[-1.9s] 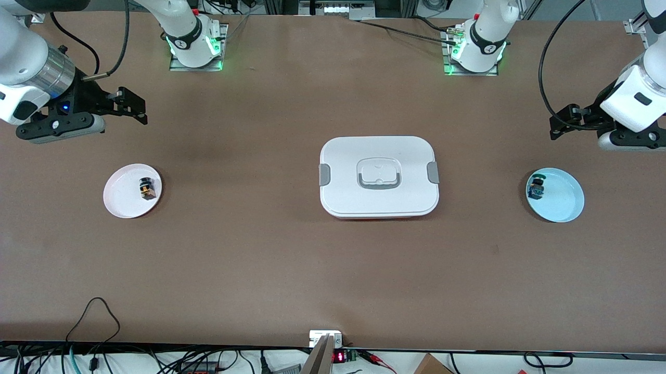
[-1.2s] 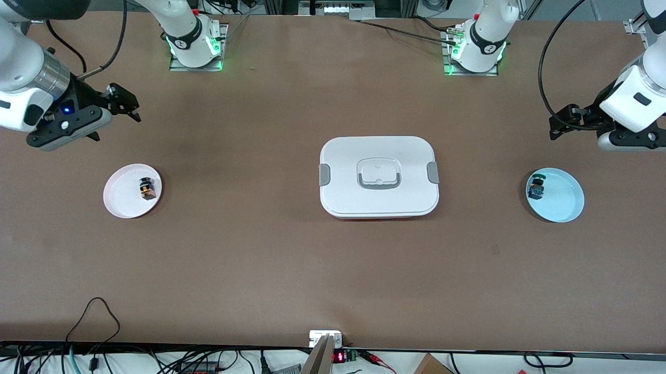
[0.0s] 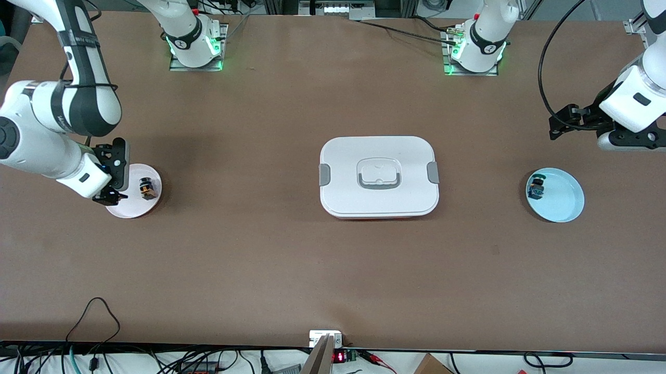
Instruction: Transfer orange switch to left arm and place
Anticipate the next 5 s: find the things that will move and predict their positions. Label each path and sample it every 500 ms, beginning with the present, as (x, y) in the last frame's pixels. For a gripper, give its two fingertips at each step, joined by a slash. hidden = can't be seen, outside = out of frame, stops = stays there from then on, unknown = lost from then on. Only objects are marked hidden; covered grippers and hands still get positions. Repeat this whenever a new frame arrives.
orange and black switch: (147, 188) (147, 188) (147, 188) (147, 188) (147, 188) (147, 188) (147, 188) (150, 187) (168, 182) (204, 171) (275, 157)
robot's left gripper: (552, 136)/(595, 137) (552, 136)/(595, 137) (552, 136)/(595, 137) (552, 136)/(595, 137) (552, 136)/(595, 137) (551, 133)/(593, 133) (551, 132)/(593, 133) (551, 132)/(593, 133) (546, 130)/(587, 131) (525, 127)/(563, 131) (471, 115)/(497, 123)
robot's right gripper: (123, 196)/(124, 166) (141, 203)/(135, 177) (148, 202)/(139, 179) (144, 198)/(136, 175) (145, 198)/(137, 174) (146, 198)/(138, 175) (149, 199)/(142, 176) (148, 198)/(143, 180) (145, 192)/(139, 173) (208, 179)/(203, 157) (281, 167)/(280, 142)

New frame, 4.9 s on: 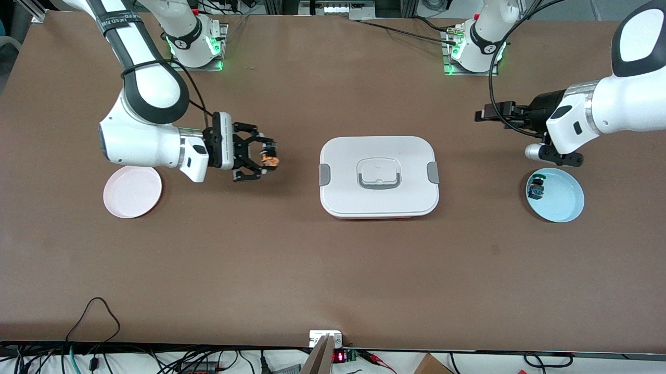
orange and black switch: (270, 158) (312, 150) (338, 147) (360, 139) (360, 141) (360, 141) (368, 143) (401, 158) (447, 165) (494, 172) (538, 176)
robot's left gripper: (477, 117)/(504, 124) (442, 129)/(456, 138) (395, 144)/(396, 150) (369, 141)/(368, 147) (359, 134)/(359, 141) (355, 136)/(355, 139) (359, 139)/(359, 142) (394, 154)/(398, 160) (431, 162)/(439, 168) (490, 165)/(498, 173) (544, 167)/(550, 177)
robot's right gripper: (273, 168)/(272, 144) (318, 163)/(319, 135) (343, 161)/(346, 132) (365, 152)/(368, 121) (365, 152)/(368, 122) (365, 154)/(368, 123) (344, 173)/(350, 132) (278, 178)/(276, 137) (199, 158)/(198, 117) (129, 144)/(141, 110) (92, 124)/(122, 100)

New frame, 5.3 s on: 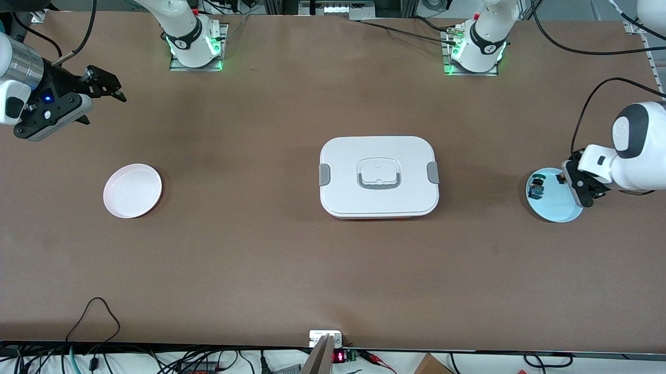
orange and black switch: (564, 179) (561, 194) stops
robot's left gripper: (566, 171)/(570, 180) (562, 188)/(564, 197) (558, 191)/(559, 201) (557, 188)/(560, 212) (569, 172)/(575, 202) (561, 149)/(579, 176) (549, 139)/(583, 155) (550, 145)/(591, 151) (553, 150)/(596, 152) (552, 143)/(595, 144) (548, 143)/(591, 145)
robot's right gripper: (88, 120)/(122, 100) (88, 118)/(124, 100) (82, 128)/(124, 121) (95, 139)/(136, 133) (79, 142)/(120, 136) stops

